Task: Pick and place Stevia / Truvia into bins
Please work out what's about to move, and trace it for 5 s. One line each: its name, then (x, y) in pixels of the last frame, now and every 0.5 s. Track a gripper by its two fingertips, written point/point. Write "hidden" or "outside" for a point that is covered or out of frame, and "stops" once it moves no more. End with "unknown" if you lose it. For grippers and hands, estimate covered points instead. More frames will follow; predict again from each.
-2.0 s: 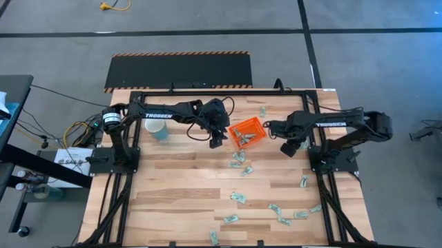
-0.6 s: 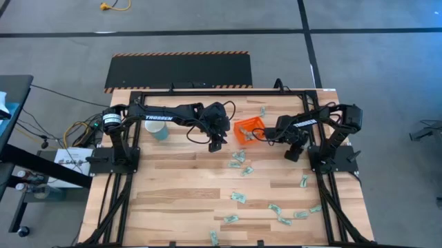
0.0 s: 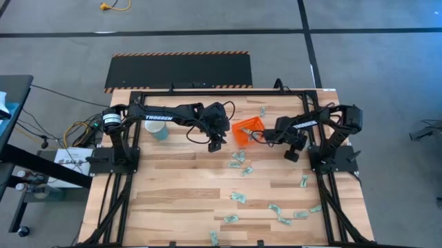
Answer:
robot's left gripper: (227, 136)/(226, 142) (226, 136)/(226, 142) (219, 137)/(219, 143) stops
robot's right gripper: (304, 146)/(304, 146) (294, 143)/(294, 143) (264, 138)/(264, 138) (254, 135)/(254, 135) (254, 134)/(255, 131) (276, 124)/(278, 122) (295, 133)/(298, 131) (302, 141)/(304, 138) (305, 146)/(307, 143) (300, 145)/(301, 142) (296, 148)/(300, 140)

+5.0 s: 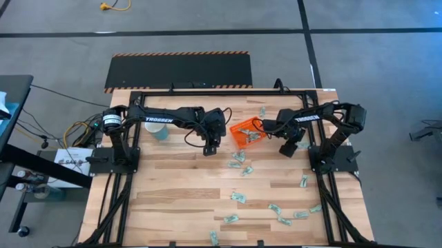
green sweetener packet: (303, 145) (303, 145) (303, 145) (299, 140) (296, 136) (292, 132) hidden hidden (241, 139) stops
robot's left gripper: (219, 140)/(219, 146) (218, 141)/(218, 147) (218, 141)/(218, 147) (219, 140)/(218, 147) (219, 140)/(219, 147) (218, 141)/(218, 147) (211, 143)/(211, 149) (209, 134)/(211, 140) (199, 127)/(201, 133) (201, 136)/(202, 142) (197, 150)/(197, 155)
robot's right gripper: (296, 148)/(300, 140) (298, 150)/(301, 143) (298, 151)/(301, 146) (300, 146)/(300, 146) (290, 135)/(291, 135) (290, 134)/(290, 134) (266, 125)/(266, 125) (246, 132)/(247, 131) (246, 131)/(247, 129) (249, 134)/(252, 130) (276, 153)/(279, 150)

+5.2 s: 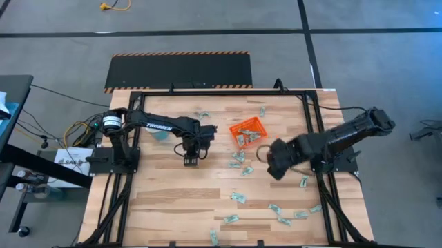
green sweetener packet: (304, 181) hidden hidden hidden hidden hidden hidden (249, 128) (245, 133) stops
robot's left gripper: (193, 153)/(193, 159) (196, 157)/(196, 163) (199, 157)/(198, 163) (199, 157)/(198, 163) (200, 157)/(200, 163) (202, 157)/(201, 163) (205, 156)/(204, 162) (204, 154)/(204, 160) (210, 148)/(210, 155) (201, 120)/(203, 125) (200, 112)/(202, 117)
robot's right gripper: (280, 165)/(284, 161) (300, 182)/(305, 180) (303, 189)/(308, 188) (302, 186)/(308, 185) (301, 183)/(302, 182) (288, 174)/(288, 174) (262, 146)/(262, 146) (251, 133)/(252, 133) (250, 132)/(252, 129) (247, 133)/(250, 129) (245, 133)/(248, 129)

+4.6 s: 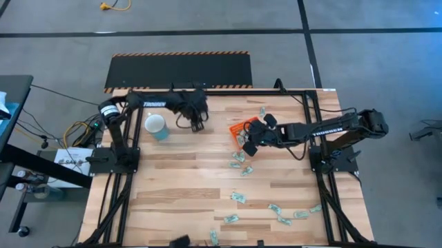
green sweetener packet: hidden hidden hidden (199, 115) (199, 115) (199, 115) hidden hidden (239, 129) (240, 133) (240, 134)
robot's left gripper: (199, 116)/(200, 121) (201, 111)/(203, 117) (199, 107)/(199, 117) (198, 111)/(197, 119) (194, 118)/(193, 121) (193, 119)/(193, 119) (204, 118)/(204, 118) (233, 125)/(233, 125) (236, 128)/(236, 128) (232, 122)/(231, 127) (205, 104)/(206, 109)
robot's right gripper: (246, 133)/(249, 129) (245, 133)/(248, 129) (244, 131)/(246, 128) (244, 131)/(246, 128) (244, 130)/(247, 127) (245, 128)/(247, 125) (245, 128)/(248, 125) (248, 123)/(251, 120) stops

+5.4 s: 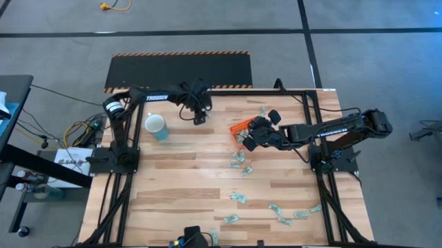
green sweetener packet: (205, 114) (205, 114) (206, 114) hidden hidden (240, 134) stops
robot's left gripper: (206, 108)/(207, 116) (205, 109)/(206, 117) (204, 112)/(205, 118) (205, 115)/(205, 115) (228, 121)/(228, 121) (239, 133)/(239, 133) (239, 132)/(239, 133) (233, 127)/(232, 133) (217, 113)/(217, 118) (211, 119)/(210, 123) (212, 125)/(211, 129)
robot's right gripper: (248, 125)/(251, 121) (248, 125)/(251, 122) (248, 125)/(251, 122) (248, 125)/(251, 122) (253, 126)/(256, 123) (253, 126)/(256, 123) (253, 126)/(256, 123) (253, 126)/(256, 123) (256, 111)/(260, 109) (265, 101)/(269, 100) (263, 104)/(266, 103)

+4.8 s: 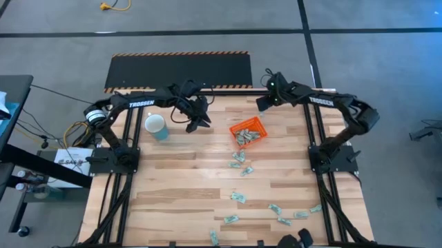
green sweetener packet: (262, 112) (262, 112) (262, 112) (262, 112) (262, 112) hidden hidden hidden hidden hidden (244, 132)
robot's left gripper: (211, 123)/(210, 126) (213, 128)/(212, 132) (216, 127)/(215, 130) (217, 128)/(216, 131) (218, 130)/(217, 134) (217, 131)/(216, 134) (217, 131)/(216, 135) (218, 135)/(217, 138) (217, 134)/(216, 137) (217, 134)/(216, 138) (218, 138)/(217, 142)
robot's right gripper: (264, 102)/(267, 100) (262, 109)/(265, 107) (261, 111)/(268, 109) (260, 109)/(267, 108) (260, 109)/(267, 108) (260, 114)/(267, 113) (260, 113)/(264, 111) (261, 110)/(261, 110) (255, 107)/(255, 107) (251, 128)/(251, 128) (251, 131)/(253, 128)

